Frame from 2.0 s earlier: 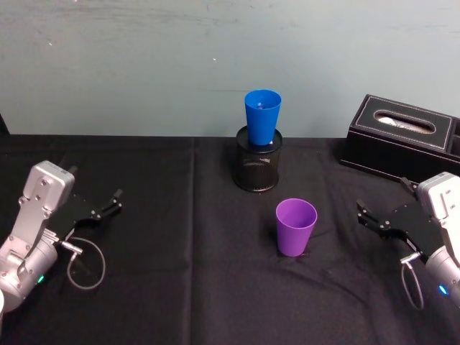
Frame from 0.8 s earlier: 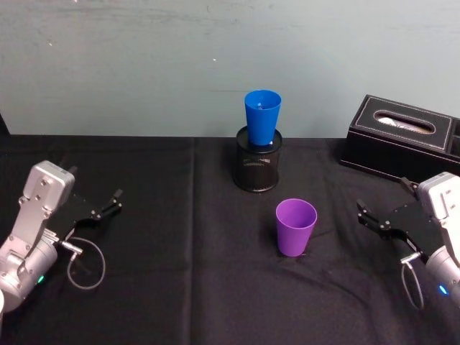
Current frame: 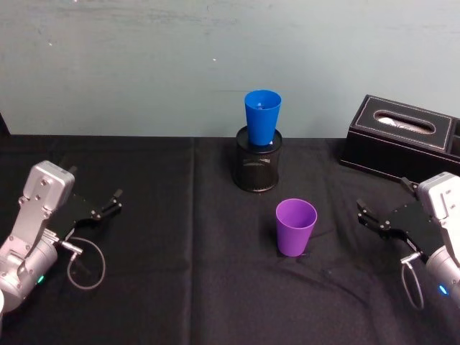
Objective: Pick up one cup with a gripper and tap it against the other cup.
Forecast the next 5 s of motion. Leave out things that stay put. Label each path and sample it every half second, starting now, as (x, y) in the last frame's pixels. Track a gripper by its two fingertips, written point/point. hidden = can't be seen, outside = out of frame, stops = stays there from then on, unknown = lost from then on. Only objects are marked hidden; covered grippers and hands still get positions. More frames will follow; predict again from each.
robot's right gripper: (360, 205)/(402, 184) (360, 206)/(402, 184) (360, 205)/(402, 184) (356, 206)/(397, 185) (339, 215)/(378, 192) (326, 225)/(363, 200) (309, 238)/(342, 212) (301, 245)/(332, 218) (293, 245)/(323, 219) (288, 240)/(317, 214) (283, 237)/(311, 212)

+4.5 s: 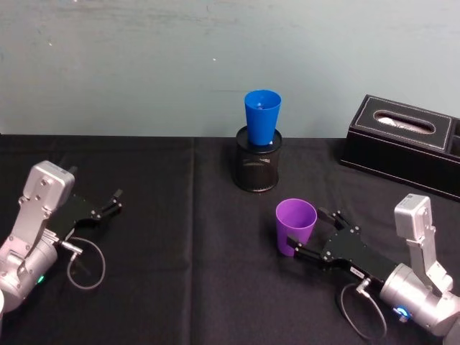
purple plastic cup: (295, 227) (295, 227) (295, 227) (295, 227) (296, 225) (296, 225) (296, 225) (296, 224) (306, 211) (316, 198) (320, 193)
robot's right gripper: (288, 240)/(317, 214) (283, 237)/(311, 212) (279, 231)/(307, 206) (275, 230)/(303, 204) (276, 229)/(302, 206) (278, 226)/(299, 207) (279, 226)/(299, 207) (279, 225)/(300, 206) (285, 214)/(307, 194) (297, 198)/(321, 181) (302, 190)/(328, 174)

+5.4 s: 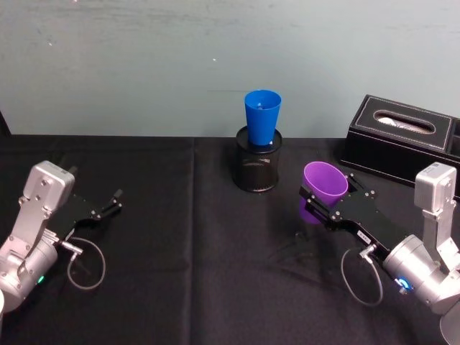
purple plastic cup: (322, 191) (318, 183) (310, 169) (302, 156) (294, 146) (289, 141) (284, 136) (283, 132) (281, 129) (281, 126) (281, 125)
robot's right gripper: (302, 190)/(329, 174) (299, 181)/(325, 168) (287, 165)/(312, 152) (281, 151)/(306, 137) (275, 143)/(299, 129) (269, 137)/(293, 122) (265, 134)/(288, 119) (264, 131)/(287, 115) (264, 128)/(286, 112) (263, 126)/(286, 110) (263, 124)/(286, 108)

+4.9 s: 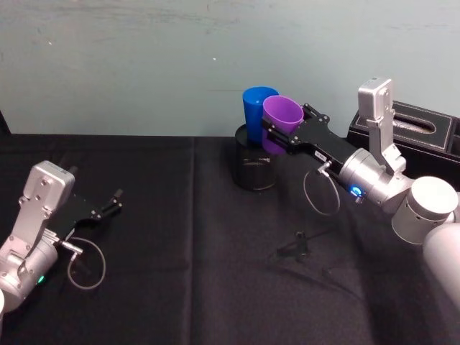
purple plastic cup: (280, 124) (284, 130) (290, 140) (293, 152) (293, 151) (293, 151) (292, 155) (293, 166) (297, 189) (299, 204) (301, 212)
robot's right gripper: (263, 123)/(286, 107) (266, 129)/(289, 113) (271, 140)/(294, 124) (274, 151)/(297, 135) (274, 150)/(297, 133) (274, 150)/(297, 133) (273, 149)/(296, 133) (272, 169)/(295, 150) (278, 191)/(301, 172) (280, 205)/(302, 187) (283, 212)/(306, 194)

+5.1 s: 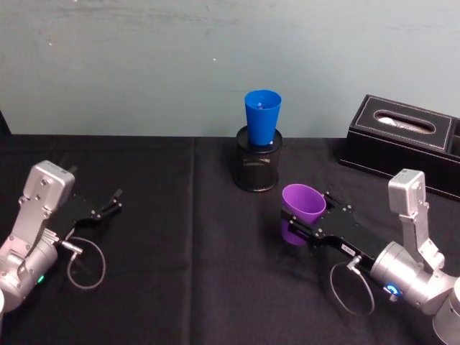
purple plastic cup: (301, 213) (301, 219) (300, 224) stops
robot's right gripper: (283, 213)/(305, 195) (282, 222)/(304, 204) (283, 224)/(305, 207) (283, 225)/(305, 207) (283, 225)/(305, 207) (280, 228)/(310, 204) (279, 227)/(309, 202) (282, 220)/(313, 193) (286, 214)/(317, 187) (286, 215)/(317, 187) (289, 212)/(321, 186)

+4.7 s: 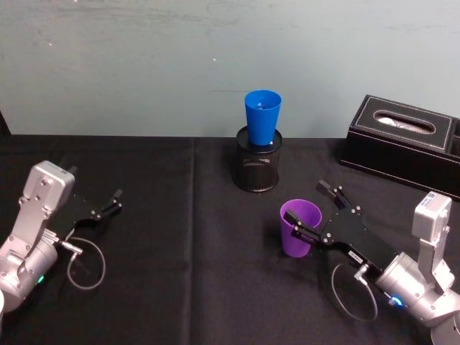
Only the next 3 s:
robot's right gripper: (286, 215)/(317, 187) (292, 210)/(324, 185) (314, 195)/(351, 179) (329, 191)/(369, 180) (334, 198)/(373, 192) (334, 206)/(373, 202) (333, 206)/(373, 201)

